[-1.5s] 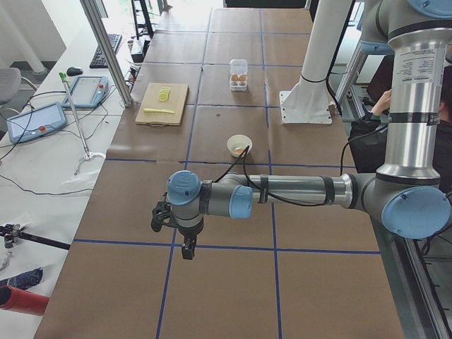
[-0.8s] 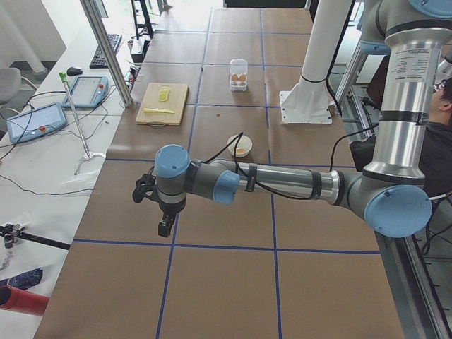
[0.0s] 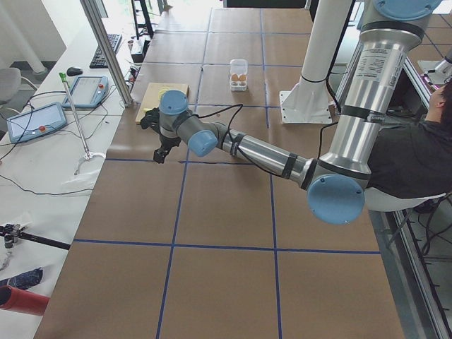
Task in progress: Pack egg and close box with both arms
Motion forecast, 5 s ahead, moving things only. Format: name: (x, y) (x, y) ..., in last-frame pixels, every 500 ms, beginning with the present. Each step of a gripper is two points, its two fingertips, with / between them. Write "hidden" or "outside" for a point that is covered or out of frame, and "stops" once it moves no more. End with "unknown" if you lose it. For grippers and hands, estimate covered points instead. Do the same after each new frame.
robot's left gripper: (161, 162)/(176, 147) (199, 139)/(204, 123) (227, 143)/(226, 127) (236, 148)/(234, 135) (238, 151)/(236, 138) (239, 153)/(237, 140) (240, 153)/(238, 141) (240, 153)/(238, 141) stops

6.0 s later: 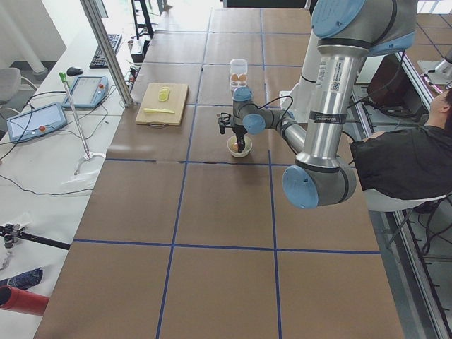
brown egg: (237, 147) (237, 144) (237, 140) (233, 120) (229, 98) (229, 86) (229, 75) (230, 73) (232, 75) (234, 77) hidden
robot's left gripper: (240, 152)/(239, 145) (237, 151)/(236, 145) (238, 146)/(237, 139) (239, 133)/(238, 126) (228, 99)/(228, 91) (226, 86)/(228, 78) (230, 77)/(232, 70) (231, 77)/(234, 70) (232, 81)/(235, 74) (233, 84)/(238, 71) (228, 78)/(234, 63)

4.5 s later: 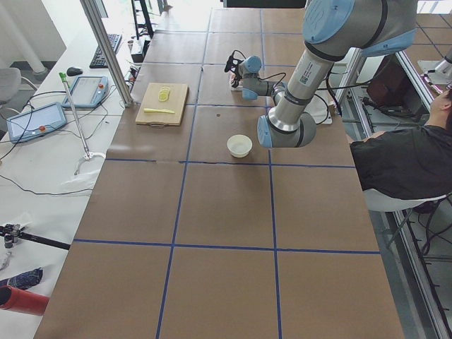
robot's left gripper: (233, 84)/(238, 71) (228, 77)/(233, 63) (217, 81)/(223, 66) (210, 83)/(216, 69) (192, 88)/(200, 75) (173, 101)/(185, 90) (161, 109)/(176, 100) (159, 120)/(174, 110) (156, 151)/(172, 139) (144, 186)/(162, 171) (144, 224)/(164, 205)
robot's right gripper: (223, 4)/(223, 1) (222, 3)/outside (221, 4)/(221, 1) (220, 22)/(221, 20) (231, 46)/(231, 44) (240, 57)/(240, 57) (241, 69)/(241, 69) (238, 74)/(238, 74) (226, 64)/(226, 62) (212, 44)/(213, 37) (215, 18)/(212, 12)

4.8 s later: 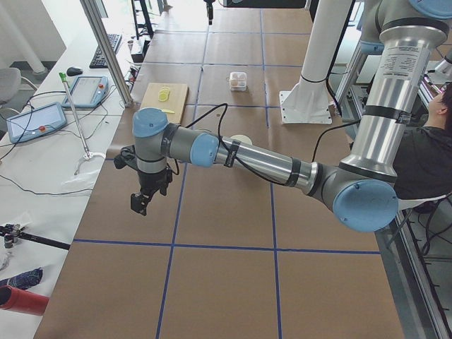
robot's left gripper: (144, 210)/(163, 193) (153, 239)/(172, 218) (158, 249)/(176, 227) (174, 250)/(181, 225) (187, 249)/(189, 224) (191, 245)/(193, 221) stops
robot's right gripper: (212, 28)/(211, 21) (220, 7)/(217, 2) (225, 9)/(222, 5) (227, 11)/(225, 7) (227, 11)/(226, 7) (227, 10)/(226, 5) (224, 7)/(223, 2) (221, 6)/(221, 0) stops

